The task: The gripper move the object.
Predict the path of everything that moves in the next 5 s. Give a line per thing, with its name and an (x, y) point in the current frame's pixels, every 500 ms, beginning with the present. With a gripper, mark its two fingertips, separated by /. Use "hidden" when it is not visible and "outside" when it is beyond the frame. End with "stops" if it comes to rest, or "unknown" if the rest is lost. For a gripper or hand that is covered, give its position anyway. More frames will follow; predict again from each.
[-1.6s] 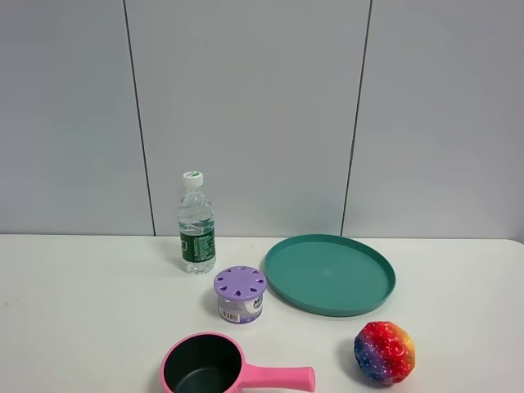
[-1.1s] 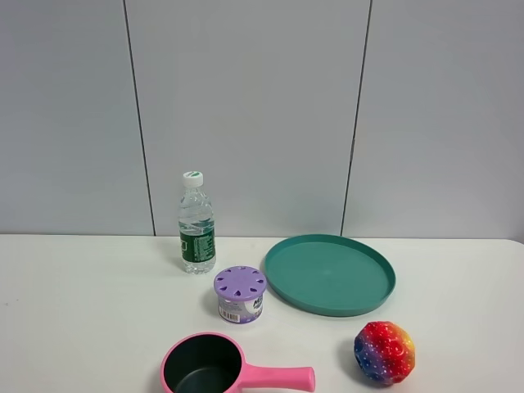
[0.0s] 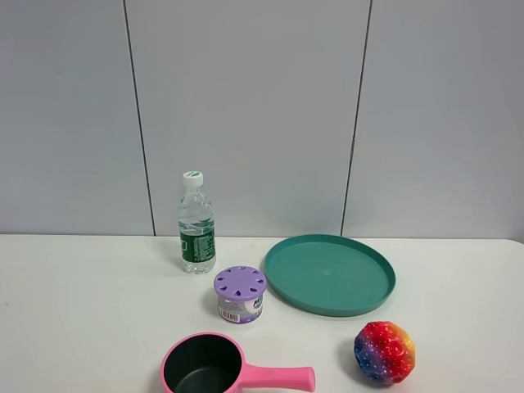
rainbow faceted ball: (385, 353) (385, 353) (385, 353) (385, 353) (385, 353) (385, 353) (385, 353) (385, 353) (385, 353) (385, 338) (345, 251)
black robot gripper: outside outside outside outside (439, 196)/(490, 195) (358, 299)/(428, 290) (348, 337)/(413, 318) (353, 349)/(410, 330) (359, 360)/(408, 342) (361, 350)/(407, 332) (317, 260)/(368, 247)

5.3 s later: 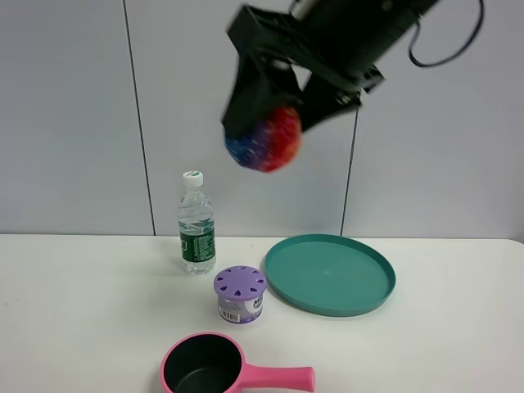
rainbow faceted ball: (263, 135) (161, 187) (160, 266) (168, 284) (174, 294) (177, 295) (179, 296) (176, 297) stops
black robot gripper: (231, 136)/(292, 132) (133, 200)/(183, 182) (138, 285)/(173, 258) (149, 305)/(181, 276) (156, 316)/(186, 286) (159, 317)/(189, 287) (160, 318)/(191, 286) (157, 311)/(195, 273) (202, 200)/(253, 174) (274, 118)/(336, 105) outside

